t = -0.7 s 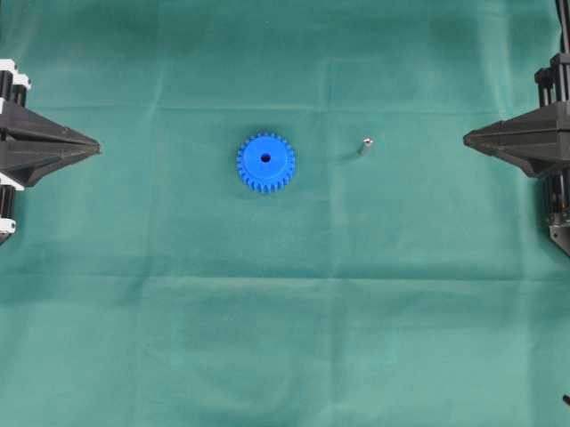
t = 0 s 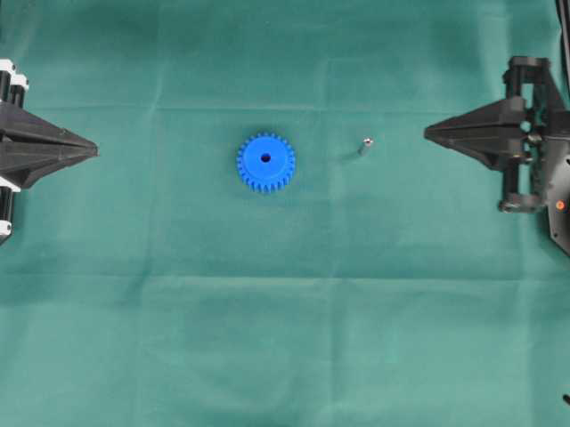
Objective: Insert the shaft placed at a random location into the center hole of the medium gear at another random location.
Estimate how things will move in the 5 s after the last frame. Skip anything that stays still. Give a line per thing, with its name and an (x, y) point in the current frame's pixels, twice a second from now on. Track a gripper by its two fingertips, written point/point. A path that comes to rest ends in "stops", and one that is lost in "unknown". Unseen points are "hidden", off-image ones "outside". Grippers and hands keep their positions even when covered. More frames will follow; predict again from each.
small metal shaft: (365, 147) (365, 147) (365, 147) (365, 146) (365, 144) (362, 143) (355, 138) (348, 132) (336, 130) (302, 138) (268, 146)
robot's left gripper: (66, 130)/(65, 137) (71, 133)/(70, 139) (72, 134)/(71, 140) (77, 135)/(76, 142) (77, 135)/(76, 142) (78, 136)/(77, 143) (79, 135)/(78, 141) (80, 135)/(79, 141) stops
robot's right gripper: (419, 133)/(420, 127) (373, 157)/(381, 108) (359, 155)/(369, 112) (355, 155)/(365, 114) (358, 142)/(359, 135) (353, 139)/(355, 132) (352, 121)/(354, 113) (353, 122)/(355, 114) (321, 128)/(322, 120) (265, 140)/(266, 132) (250, 146)/(251, 138)

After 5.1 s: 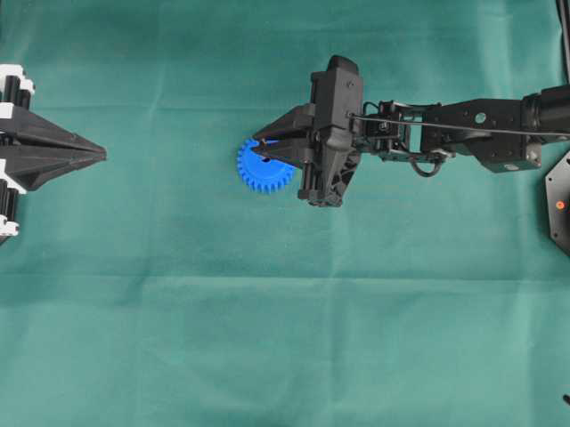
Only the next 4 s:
robot's right gripper: (250, 146)/(251, 138) (251, 148)/(252, 140) (253, 147)/(254, 139) (254, 153)/(255, 145) (256, 156)/(257, 148) (256, 157)/(257, 148) (253, 175)/(260, 130) (253, 166)/(260, 119) (286, 167)/(292, 118)

